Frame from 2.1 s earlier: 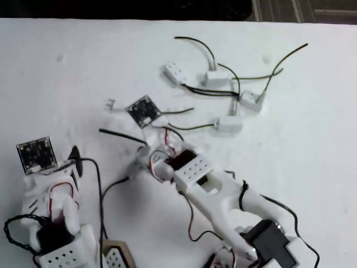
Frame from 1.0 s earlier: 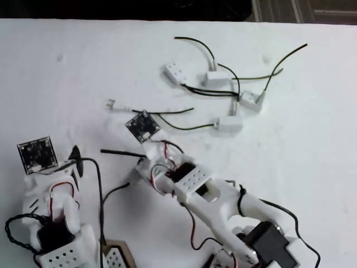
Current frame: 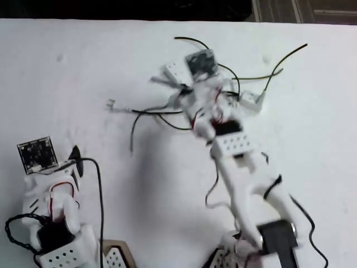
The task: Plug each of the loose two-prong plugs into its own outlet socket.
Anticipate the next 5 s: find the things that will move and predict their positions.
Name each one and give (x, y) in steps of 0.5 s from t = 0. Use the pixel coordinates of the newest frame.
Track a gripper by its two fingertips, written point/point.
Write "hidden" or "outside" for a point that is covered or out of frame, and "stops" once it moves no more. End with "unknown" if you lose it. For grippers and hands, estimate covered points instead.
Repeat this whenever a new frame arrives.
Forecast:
white socket with plug inserted: (186, 100) (213, 85) (223, 98) (224, 102) (224, 102) (224, 102) (224, 102) (224, 102) (224, 102) hidden hidden
right gripper: (183, 94)/(194, 89) (222, 85)/(234, 83) (220, 96)/(240, 93) (200, 92)/(221, 87) (178, 84)/(196, 77) (169, 80)/(186, 72) (169, 79)/(184, 71) (169, 79)/(182, 71) (160, 75)/(174, 68) (162, 81)/(177, 76) (167, 105)/(182, 102)

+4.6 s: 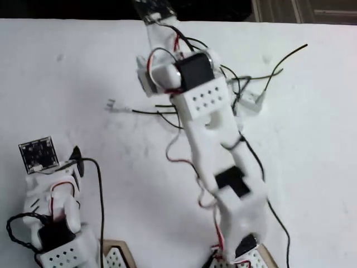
empty white socket with black cord: hidden hidden hidden hidden (164, 180) (157, 193) (157, 193) (157, 193) (157, 193) (157, 191) (155, 187)
left gripper: (50, 150)/(77, 146) (51, 150)/(78, 146) (53, 150)/(79, 146) (54, 150)/(80, 146) (54, 150)/(80, 146) (77, 155)/(103, 159) (85, 161)/(132, 175) (114, 165)/(160, 194) (128, 174)/(151, 202) (116, 162)/(139, 187) (121, 162)/(144, 186)
right gripper: (163, 83)/(178, 78) (168, 111)/(183, 108) (173, 139)/(187, 138) (174, 164)/(189, 164) (163, 174)/(182, 173) (189, 170)/(212, 162) (216, 167)/(240, 164) (247, 154)/(269, 163) stops

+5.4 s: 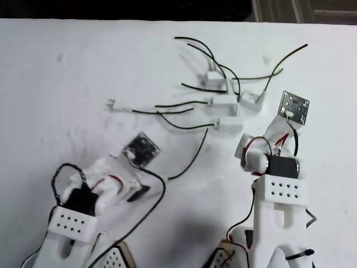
empty white socket with black cord: (153, 184) (149, 178) (149, 178) (149, 178) (152, 176) (156, 174) stops
left gripper: (129, 165)/(151, 188) (124, 159)/(142, 183) (130, 164)/(144, 188) (138, 168)/(145, 189) (146, 167)/(154, 187) (150, 163)/(161, 183) (123, 159)/(143, 172) (77, 165)/(109, 162) (68, 171)/(99, 166) stops
right gripper: (245, 156)/(267, 165) (245, 156)/(267, 165) (240, 157)/(263, 164) (240, 157)/(263, 164) (240, 157)/(263, 164) (240, 157)/(263, 164) (234, 158)/(256, 163) (205, 146)/(227, 148) (161, 121)/(182, 124) (130, 112)/(149, 116) (127, 113)/(144, 110)

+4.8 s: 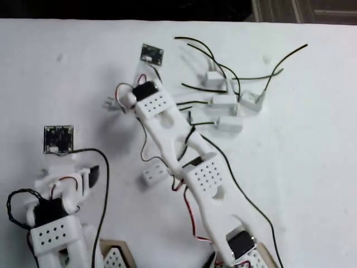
white two-prong plug with black cord: (122, 107) (122, 106) (124, 102) (114, 75) (104, 49) (124, 49) hidden hidden (211, 194) (208, 179) (207, 179)
right gripper: (128, 112)/(147, 116) (127, 114)/(139, 100) (129, 107)/(134, 99) (118, 82)/(124, 74) (108, 57)/(115, 49) (128, 58)/(135, 50) (167, 128)/(171, 119) (214, 179)/(208, 173) (223, 185)/(215, 179) (218, 181)/(215, 160) (212, 173)/(228, 144)

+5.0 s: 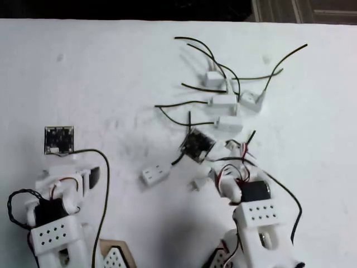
white two-prong plug with black cord: (207, 179) (207, 179) (207, 179) (207, 179) (207, 179) (206, 179) (204, 181) (208, 181) (231, 166) (229, 176) (225, 176)
right gripper: (212, 173)/(228, 144) (211, 173)/(238, 156) (209, 179)/(238, 177) (207, 181)/(233, 182) (203, 178)/(226, 181) (202, 176)/(222, 178) (200, 178)/(219, 179) (209, 174)/(222, 173) (226, 164)/(235, 157) (226, 176)/(236, 168) (219, 180)/(232, 174)

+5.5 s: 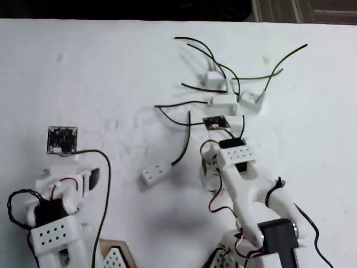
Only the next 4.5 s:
white two-prong plug with black cord: (221, 176) (221, 176) (221, 176) (222, 181) (222, 182) (223, 185) (224, 189) (218, 174) (199, 170) (170, 177)
left gripper: (69, 173)/(100, 168) (69, 173)/(100, 168) (69, 173)/(100, 168) (69, 173)/(100, 168) (69, 173)/(100, 168) (69, 173)/(100, 168) (69, 173)/(100, 168) (69, 173)/(100, 168) (55, 146)/(88, 143) (75, 135)/(117, 135)
right gripper: (213, 183)/(228, 180) (214, 183)/(230, 181) (216, 189)/(231, 183) (216, 193)/(231, 188) (218, 195)/(230, 191) (219, 200)/(228, 196) (222, 204)/(230, 201) (215, 179)/(224, 176) (190, 165)/(200, 160) (158, 172)/(170, 167)

